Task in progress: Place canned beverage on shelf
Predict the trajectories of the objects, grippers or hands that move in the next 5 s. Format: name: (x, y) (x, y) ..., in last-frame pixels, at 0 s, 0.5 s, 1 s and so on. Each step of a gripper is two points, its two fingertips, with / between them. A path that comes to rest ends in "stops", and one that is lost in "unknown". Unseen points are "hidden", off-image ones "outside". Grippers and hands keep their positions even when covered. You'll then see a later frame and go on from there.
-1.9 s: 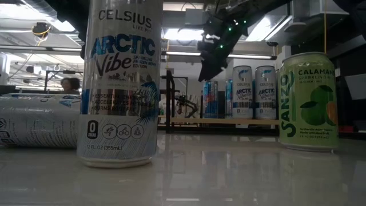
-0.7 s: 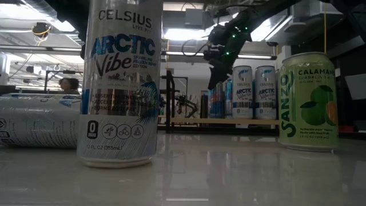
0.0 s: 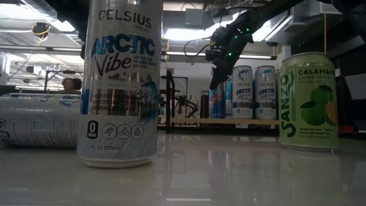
left gripper: (88, 62)/(97, 62) (88, 62)/(97, 62) (88, 62)/(97, 62) (88, 62)/(98, 62) (88, 62)/(97, 62) (88, 63)/(96, 63) (51, 74)/(58, 72) (36, 79)/(61, 91) (33, 80)/(62, 94) stops
right gripper: (210, 90)/(213, 89) (211, 91)/(214, 90) (210, 91)/(214, 90) (209, 65)/(213, 67) outside outside outside outside outside outside outside

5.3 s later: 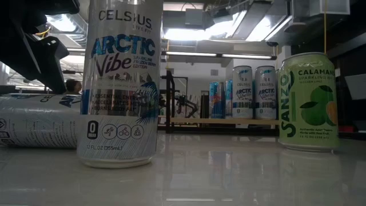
blue Red Bull can: hidden hidden hidden hidden hidden hidden (338, 31) (273, 29) (232, 36) (227, 57) (222, 78)
left gripper: (33, 80)/(63, 94) (33, 80)/(63, 94) (33, 80)/(63, 94) (36, 80)/(65, 94) (41, 80)/(68, 93) (50, 81)/(72, 92) (76, 88)/(82, 93) (83, 88)/(88, 92) (86, 86)/(91, 89) (83, 82)/(91, 85) (80, 78)/(91, 80)
right gripper: outside outside outside outside outside outside outside outside (235, 10)/(248, 16) (229, 33)/(240, 39) (222, 56)/(232, 61)

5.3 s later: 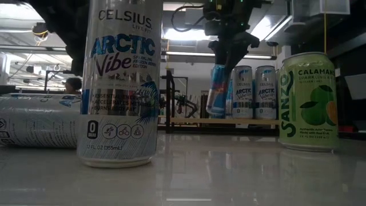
right gripper: (218, 70)/(227, 75) (219, 70)/(227, 76) (219, 72)/(227, 78) (218, 73)/(225, 79) (217, 74)/(224, 80) (216, 75)/(222, 81) stops

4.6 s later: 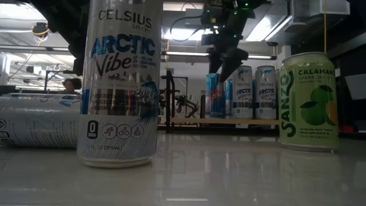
left gripper: (78, 76)/(91, 78) (78, 76)/(91, 78) (78, 76)/(91, 78) (78, 76)/(91, 78) (78, 76)/(91, 78) (78, 76)/(91, 78) (79, 76)/(92, 77) (79, 75)/(93, 77) (82, 71)/(95, 72) (85, 65)/(97, 65) (93, 46)/(104, 46)
right gripper: (210, 77)/(221, 83) (213, 72)/(223, 80) (206, 56)/(218, 65) (190, 36)/(202, 46) (187, 45)/(194, 55) (195, 74)/(199, 82) (203, 89)/(206, 94) (207, 93)/(209, 96) (204, 80)/(206, 84) (199, 63)/(202, 69) (192, 44)/(197, 51)

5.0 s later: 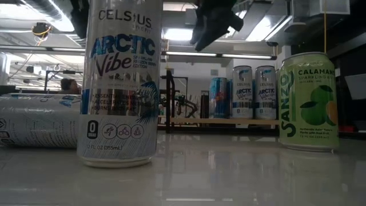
white Celsius Arctic Vibe can: (60, 120) (60, 120) (60, 120) (60, 120) (64, 120) (70, 120) (77, 121) (90, 121) (105, 121) (110, 121) (99, 122)
left gripper: (93, 46)/(104, 46) (43, 19)/(70, 13) (40, 51)/(49, 50) (37, 56)/(51, 65) (34, 72)/(53, 79) (30, 94)/(54, 93) (27, 116)/(55, 107) (49, 118)/(68, 108) (74, 115)/(83, 108) (77, 121)/(88, 112) (56, 127)/(77, 118)
right gripper: (192, 44)/(197, 51) (187, 34)/(201, 34) (181, 31)/(201, 28) stops

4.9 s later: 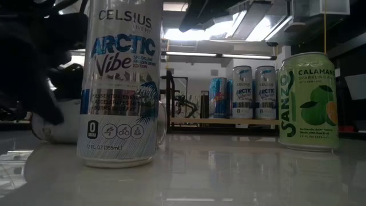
white Celsius Arctic Vibe can: (100, 122) (98, 122) (98, 108) (81, 91) (68, 90) (112, 78) (156, 66) (183, 46) (196, 32) (198, 28) (199, 28)
left gripper: (59, 124)/(78, 116) (43, 141)/(71, 129) (45, 118)/(73, 109) (40, 80)/(70, 72) (36, 74)/(65, 63) (78, 70)/(99, 58) (120, 67)/(133, 53) (147, 51)/(153, 36) (163, 42)/(161, 24) (166, 41)/(163, 20) (164, 36)/(161, 17)
right gripper: (181, 31)/(201, 28) (181, 31)/(201, 28) (181, 31)/(201, 28) (182, 31)/(201, 28) (181, 32)/(199, 26) (175, 33)/(186, 17) (169, 35)/(173, 9) (167, 34)/(167, 4) (170, 38)/(167, 9) (172, 41)/(168, 16) (172, 41)/(169, 18)

